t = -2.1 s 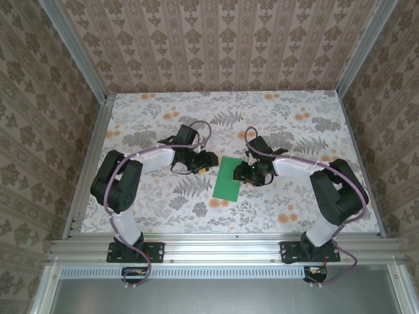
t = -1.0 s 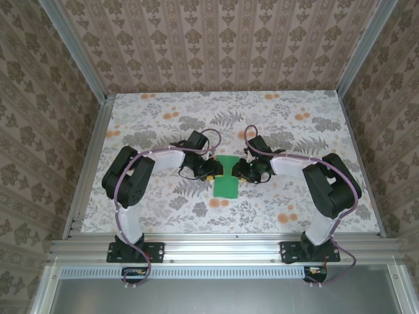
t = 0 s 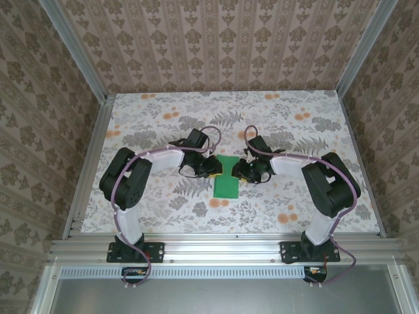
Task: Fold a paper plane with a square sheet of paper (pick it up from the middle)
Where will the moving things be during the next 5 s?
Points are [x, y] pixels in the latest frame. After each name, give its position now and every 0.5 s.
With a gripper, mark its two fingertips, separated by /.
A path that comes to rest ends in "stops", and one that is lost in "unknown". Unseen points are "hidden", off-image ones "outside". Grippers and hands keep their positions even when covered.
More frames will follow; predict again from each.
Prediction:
green paper sheet: [227, 177] [227, 176] [226, 175] [226, 176] [226, 176] [225, 176] [223, 177] [221, 178] [218, 179] stops
robot's left gripper: [218, 175]/[221, 173] [221, 172]/[221, 172] [220, 172]/[220, 171] [220, 172]/[220, 172] [220, 173]/[220, 173] [220, 173]/[220, 173] [217, 173]/[221, 171] [200, 168]/[207, 164] [203, 180]/[204, 180] [206, 187]/[206, 186] [206, 187]/[206, 187]
robot's right gripper: [233, 176]/[239, 178] [235, 173]/[243, 176] [232, 192]/[241, 188] [225, 197]/[233, 190] [211, 193]/[220, 185] [218, 189]/[221, 186] [219, 188]/[219, 188] [212, 187]/[213, 187] [214, 184]/[214, 184] [215, 184]/[215, 184] [219, 183]/[219, 183]

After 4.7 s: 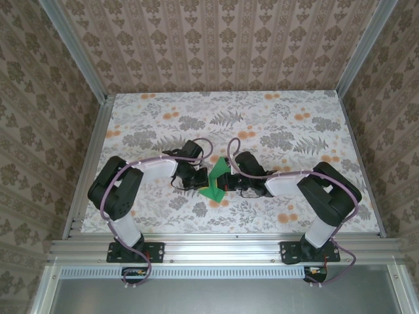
robot's left gripper: [206, 187]/[206, 187] [206, 187]/[206, 187] [207, 187]/[207, 187] [208, 186]/[208, 186] [208, 186]/[208, 186] [208, 186]/[208, 186] [208, 186]/[208, 186] [208, 186]/[209, 186] [209, 182]/[211, 182] [217, 173]/[219, 173] [217, 178]/[218, 177]
robot's right gripper: [216, 183]/[216, 183] [220, 182]/[220, 182] [220, 181]/[220, 181] [223, 183]/[223, 183] stops

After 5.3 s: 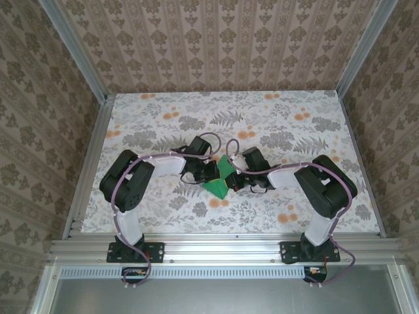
robot's right gripper: [225, 182]/[225, 182] [225, 179]/[229, 178] [220, 184]/[222, 184] [218, 191]/[219, 191] [219, 194]/[220, 194] [218, 192]/[219, 192] [217, 196]/[218, 197] [217, 197]/[218, 197] [218, 191]/[219, 191] [217, 198]/[218, 199] [217, 190]/[219, 191]

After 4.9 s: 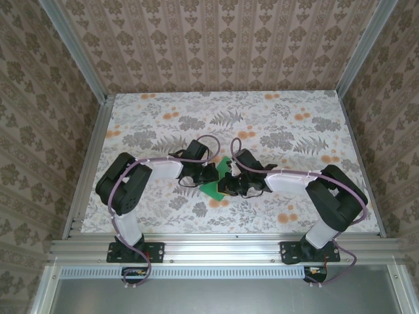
robot's left gripper: [216, 179]/[217, 179] [215, 180]/[217, 180] [215, 175]/[216, 174] [214, 178]/[215, 178] [211, 176]/[212, 175] [208, 170]/[209, 169] [208, 167]/[210, 166] [213, 176]/[213, 176] stops

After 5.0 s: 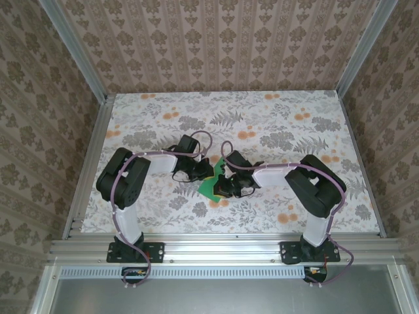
robot's right gripper: [214, 195]/[215, 195] [215, 199]/[215, 199] [216, 201]/[217, 202] [213, 192]/[213, 192] [211, 188]/[211, 188] [214, 195]/[214, 195] [215, 201]/[215, 201] [224, 184]/[229, 186] [223, 182]/[230, 184] [219, 178]/[224, 182] [217, 182]/[220, 183]

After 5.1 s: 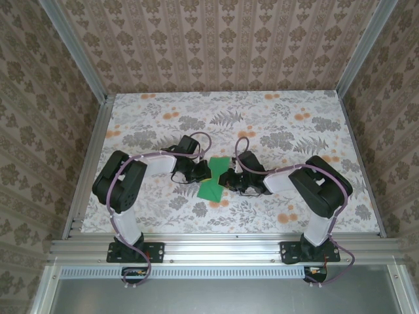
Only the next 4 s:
green paper sheet: [215, 179] [231, 164] [240, 173] [237, 181] [233, 184] stops
robot's left gripper: [209, 178]/[210, 178] [202, 160]/[207, 158] [178, 162]/[182, 159] [170, 162]/[175, 158] [182, 168]/[188, 165] [212, 178]/[217, 177] [217, 179]/[220, 178] stops
robot's right gripper: [218, 183]/[219, 184] [233, 170]/[233, 170] [258, 169]/[259, 169] [231, 186]/[235, 184] [232, 184]/[243, 184] [239, 182]/[248, 183] [239, 185]/[247, 186] [237, 190]/[244, 192] [236, 182]/[243, 185]

